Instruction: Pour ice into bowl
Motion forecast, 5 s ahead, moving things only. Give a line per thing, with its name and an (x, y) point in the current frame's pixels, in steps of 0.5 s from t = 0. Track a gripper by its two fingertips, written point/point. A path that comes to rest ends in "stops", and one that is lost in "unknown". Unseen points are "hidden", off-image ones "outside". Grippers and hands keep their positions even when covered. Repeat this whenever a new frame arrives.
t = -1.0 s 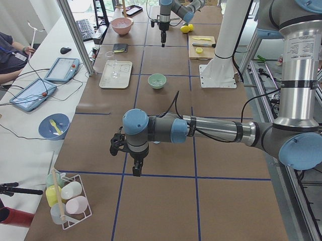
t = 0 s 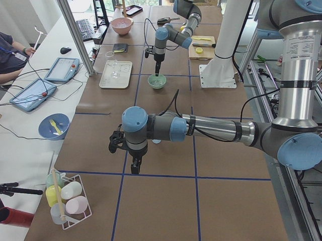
green bowl: (157, 81) (157, 81) (156, 73) (156, 64) (155, 56) (157, 47) (160, 39) (162, 32) (162, 33) stops
robot's right gripper: (157, 76)/(158, 70) (158, 79)/(159, 74) (158, 77)/(158, 76) (157, 71)/(157, 71) (156, 54)/(156, 54) (153, 42)/(153, 42) (156, 35)/(156, 35) (161, 29)/(161, 28) (160, 31)/(160, 31) (160, 31)/(159, 30) (159, 26)/(158, 23)

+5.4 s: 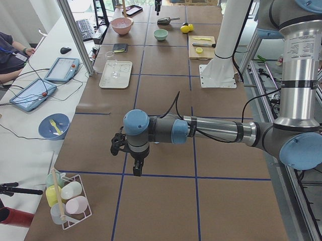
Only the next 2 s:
robot's right gripper: (158, 16)/(156, 12) outside outside stops

